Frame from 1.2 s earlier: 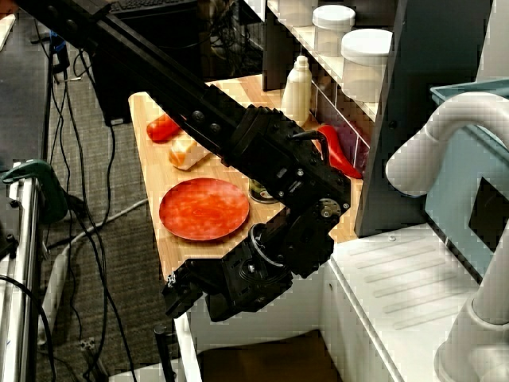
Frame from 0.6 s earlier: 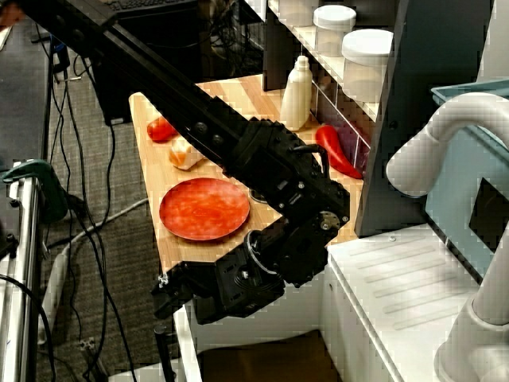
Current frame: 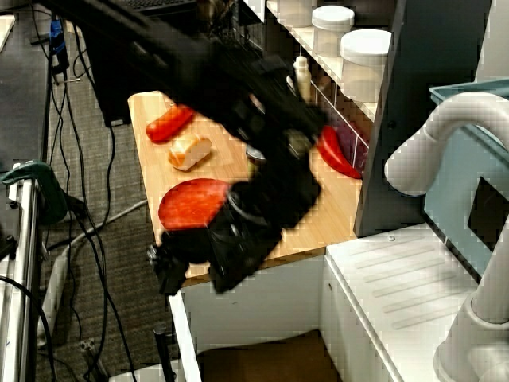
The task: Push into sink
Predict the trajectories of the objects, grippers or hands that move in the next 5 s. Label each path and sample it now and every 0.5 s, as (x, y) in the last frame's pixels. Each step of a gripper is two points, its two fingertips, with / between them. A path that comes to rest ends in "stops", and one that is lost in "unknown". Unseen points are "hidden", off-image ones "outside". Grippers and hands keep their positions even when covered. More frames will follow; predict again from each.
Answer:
orange and white toy sushi: (189, 151) (189, 151) hidden (189, 151) (189, 151) (189, 151) (189, 151) (189, 151) (184, 152) (177, 154) (173, 154)
black robot gripper: (169, 292)/(219, 290) (181, 250)/(225, 237) (165, 203)/(209, 190) (160, 175)/(202, 166) (166, 168)/(207, 161) (183, 161)/(220, 157) (195, 150)/(230, 149) (206, 138)/(238, 140) (203, 141)/(234, 143) (197, 148)/(226, 148) (196, 154)/(222, 151)

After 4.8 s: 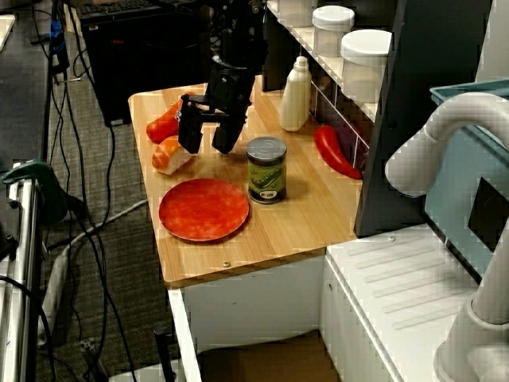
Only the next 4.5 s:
green tin can: (267, 170) (267, 170) (267, 170) (267, 170) (267, 170) (267, 170) (267, 170) (270, 178) (285, 218) (297, 336)
black robot gripper: (193, 152)/(221, 151) (200, 156)/(223, 151) (202, 163)/(223, 152) (202, 170)/(225, 156) (200, 172)/(227, 157) (219, 153)/(245, 140) (233, 151)/(258, 139) (227, 163)/(256, 155) (212, 220)/(251, 220) (186, 283)/(230, 290)

